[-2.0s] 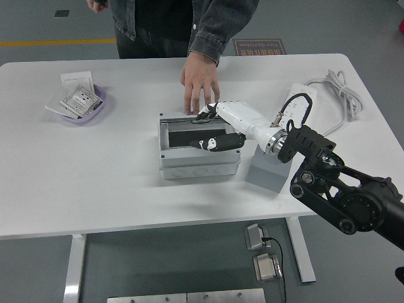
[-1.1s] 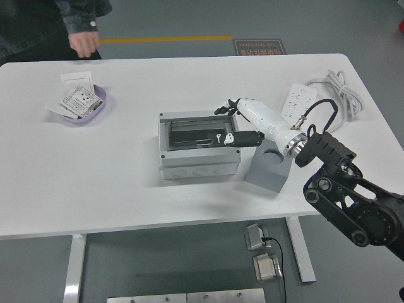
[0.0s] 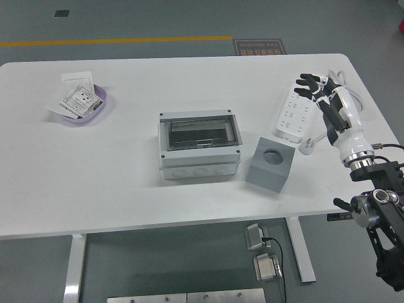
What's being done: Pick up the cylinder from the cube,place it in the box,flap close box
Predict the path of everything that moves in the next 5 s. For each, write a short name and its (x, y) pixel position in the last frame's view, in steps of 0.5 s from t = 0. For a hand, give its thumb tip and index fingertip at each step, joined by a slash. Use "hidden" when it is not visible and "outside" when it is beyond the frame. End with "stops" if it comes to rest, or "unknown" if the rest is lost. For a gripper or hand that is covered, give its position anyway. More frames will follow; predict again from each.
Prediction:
white and black robot hand: (313, 96)/(301, 76) (329, 87)/(326, 71) (316, 76)/(318, 62) (313, 77)/(321, 60) (316, 78)/(324, 62) (321, 78)/(329, 63) (321, 77)/(328, 63) (319, 77)/(325, 64) (317, 78)/(323, 65) (317, 76)/(322, 62) (318, 75)/(324, 60)

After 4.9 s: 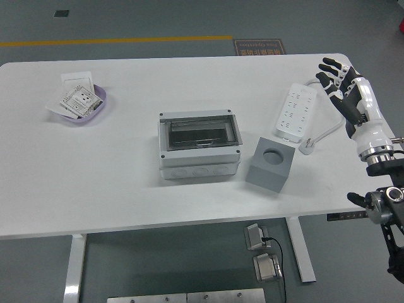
white and black robot hand: (318, 74)/(324, 60) (319, 75)/(326, 60) (318, 76)/(323, 61) (318, 76)/(324, 62) (323, 76)/(330, 61) (324, 76)/(332, 61) (327, 76)/(336, 60) (329, 75)/(340, 58) (326, 75)/(343, 53) (323, 79)/(338, 58) (321, 81)/(332, 63)

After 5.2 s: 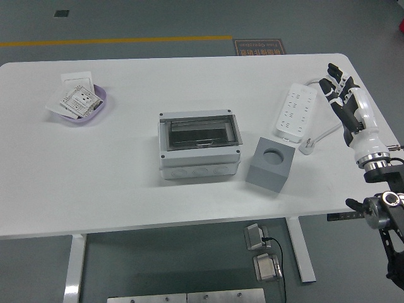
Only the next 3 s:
white and black robot hand: (321, 81)/(330, 65) (328, 80)/(332, 66) (351, 70)/(341, 63) (362, 66)/(351, 58) (367, 65)/(356, 58) (367, 65)/(358, 58) (369, 65)/(360, 57)

